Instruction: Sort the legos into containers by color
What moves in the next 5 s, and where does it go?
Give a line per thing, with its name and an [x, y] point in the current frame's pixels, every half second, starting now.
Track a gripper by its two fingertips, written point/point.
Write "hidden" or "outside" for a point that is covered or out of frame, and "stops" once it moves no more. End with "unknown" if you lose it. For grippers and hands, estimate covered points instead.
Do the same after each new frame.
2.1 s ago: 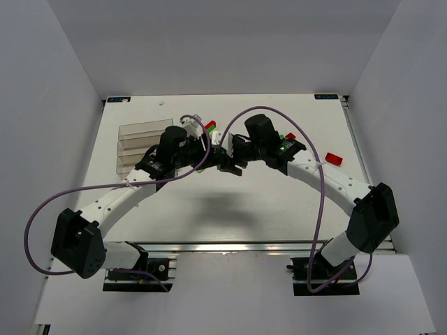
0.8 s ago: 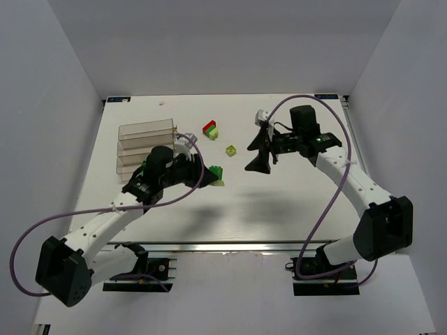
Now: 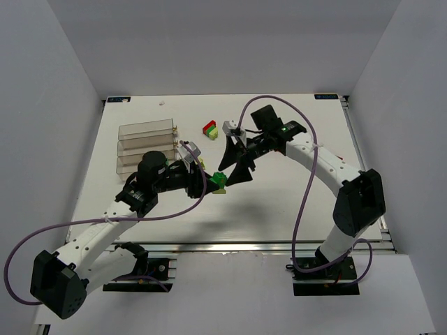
small green brick: [220, 176] [219, 176] [219, 175] [215, 169] [210, 149] [195, 140] [165, 151] [163, 160] stops
larger green brick: [217, 182] [217, 182] [216, 183] [212, 185] [201, 174] [169, 138] [150, 127] [151, 127] [167, 121] [189, 114] [207, 110]
lime sloped brick: [219, 191] [219, 191] [218, 192] [215, 192] [205, 180] [175, 143] [160, 132] [160, 133] [176, 127] [196, 120] [214, 115]
robot's left gripper: [215, 180]/[219, 186] [215, 180]/[219, 186] [215, 180]/[219, 186] [211, 188]/[215, 194] [197, 167]/[204, 170] [161, 134]/[170, 132] [143, 131]/[153, 128] [145, 131]/[154, 128] [160, 126]/[169, 124] [184, 114]/[190, 112] [204, 111]/[206, 110]
robot's right gripper: [224, 184]/[218, 170] [222, 184]/[218, 174] [220, 183]/[217, 176] [218, 173]/[215, 166] [210, 147]/[212, 141] [190, 150]/[193, 144] [166, 154]/[168, 147] [162, 160]/[166, 148] [175, 168]/[178, 149] [225, 163]/[224, 154] [231, 132]/[231, 132]

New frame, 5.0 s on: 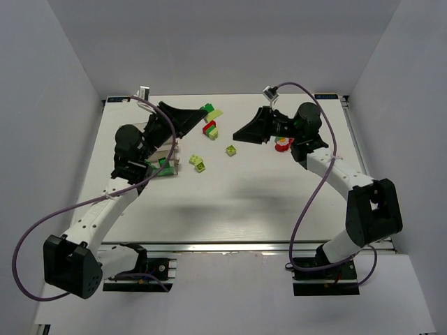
larger green brick: [207, 109] [205, 116] [205, 118] [206, 121] [206, 121] [185, 115] hidden hidden [149, 166] [153, 163] [153, 163]
lime sloped brick: [214, 114] [212, 123] [212, 125] [212, 127] [212, 128] [209, 137] [208, 140] [208, 140] [206, 137] [188, 136] [172, 134]
robot's left gripper: [204, 112]/[206, 110] [203, 119]/[205, 118] [202, 120]/[205, 120] [203, 123]/[206, 123] [204, 123]/[206, 123] [181, 114]/[184, 113] [157, 144]/[164, 139] [145, 161]/[152, 155] [144, 163]/[153, 156] [141, 156]/[147, 150] [126, 159]/[137, 149]
robot's right gripper: [233, 136]/[232, 135] [218, 123]/[216, 127] [215, 127]/[214, 129] [214, 124]/[212, 125] [213, 125]/[212, 126] [213, 134]/[212, 134] [209, 137]/[211, 136] [211, 137]/[214, 136] [207, 135]/[211, 132] [189, 135]/[193, 131] [172, 135]/[176, 130]

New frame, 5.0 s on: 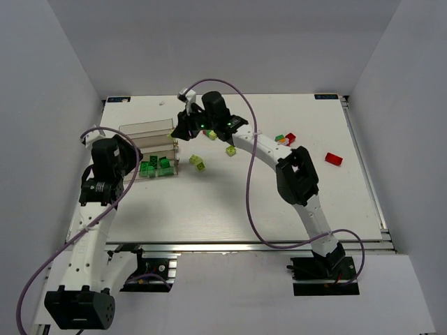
lime sloped brick: [172, 133] [160, 144] [165, 144] [170, 144] [170, 144] hidden hidden hidden hidden hidden hidden
robot's left gripper: [126, 159]/[137, 149] [116, 167]/[130, 156] [115, 169]/[129, 157] [118, 167]/[132, 155] [160, 150]/[163, 148] [186, 149]/[203, 140] [195, 142]/[213, 134] [196, 141]/[213, 133] [191, 137]/[209, 127] [189, 139]/[207, 130] [186, 140]/[205, 129]
robot's right gripper: [172, 135]/[175, 130] [160, 144]/[164, 139] [159, 140]/[164, 134] [157, 143]/[167, 131] [202, 116]/[206, 112] [275, 129]/[291, 120] [282, 145]/[297, 137] [276, 141]/[292, 135] [275, 146]/[292, 140] [275, 150]/[292, 146] [276, 149]/[290, 146]

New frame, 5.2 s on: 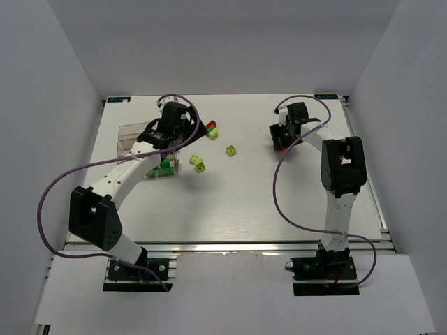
small green brick: hidden [260, 139] [235, 152] [225, 157] [223, 156] [208, 151] [174, 148] [148, 162] [154, 162] stops
rounded red printed brick: [282, 145] [265, 144] [241, 155] [231, 159] [230, 158] [230, 157] [229, 156] [229, 156] [227, 156] [210, 151] [200, 151]
robot's left gripper: [188, 140]/[206, 130] [209, 151]/[224, 142] [215, 152]/[229, 145] [217, 158]/[228, 152] [222, 156]/[228, 152] [219, 154]/[223, 151] [172, 152]/[177, 148] [149, 160]/[155, 155] [141, 161]/[153, 152] [151, 147]/[166, 135] [182, 149]/[189, 139]
robot's right gripper: [275, 149]/[288, 145] [262, 152]/[268, 139] [236, 167]/[237, 153] [230, 168]/[231, 154] [228, 167]/[230, 153] [228, 166]/[229, 151] [228, 164]/[230, 149] [228, 164]/[230, 149] [226, 165]/[228, 150] [205, 160]/[207, 144] [199, 161]/[201, 145]

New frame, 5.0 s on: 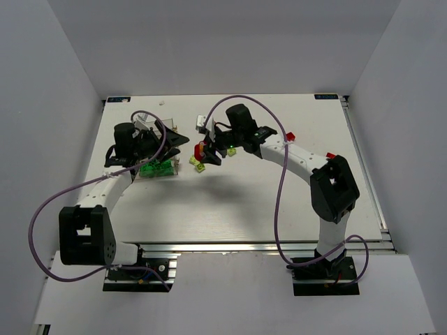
rounded red printed brick: [200, 151] [199, 151] [198, 151] [192, 142] [160, 130] [148, 130] [138, 130] [143, 134] hidden [143, 134] [143, 134]
robot's left gripper: [180, 150]/[188, 139] [192, 150]/[198, 142] [199, 154]/[202, 150] [193, 145]/[197, 142] [146, 124]/[151, 118] [130, 132]/[131, 125] [135, 134]/[136, 126] [137, 136]/[138, 122] [146, 126]/[149, 119] [147, 148]/[156, 139] [144, 156]/[153, 145]
robot's right gripper: [200, 161]/[201, 145] [199, 161]/[201, 145] [196, 162]/[198, 146] [198, 163]/[201, 143] [214, 164]/[221, 144] [221, 161]/[230, 142] [225, 159]/[233, 141] [226, 159]/[235, 140] [216, 142]/[229, 129] [206, 136]/[220, 126] [206, 135]/[221, 127]

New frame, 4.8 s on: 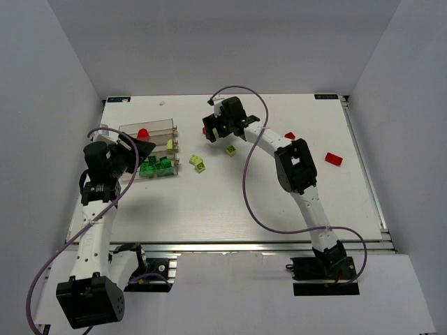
red, green and lime brick stack: [210, 130] [210, 130] [210, 130] [213, 137] [214, 147] [213, 158] [212, 165] stops
robot's left gripper: [144, 154]/[154, 144] [144, 158]/[153, 147] [143, 156]/[152, 145] [146, 153]/[154, 141] [176, 156]/[184, 146] [191, 157]/[198, 150] [198, 165]/[205, 159] [202, 166]/[207, 161] [201, 166]/[208, 161] [198, 166]/[206, 161] [204, 169]/[208, 164]
robot's right gripper: [207, 137]/[222, 128] [207, 137]/[220, 129] [209, 136]/[217, 130] [213, 144]/[219, 137] [216, 148]/[219, 136] [217, 171]/[217, 159] [213, 175]/[213, 162] [211, 177]/[211, 164] stops

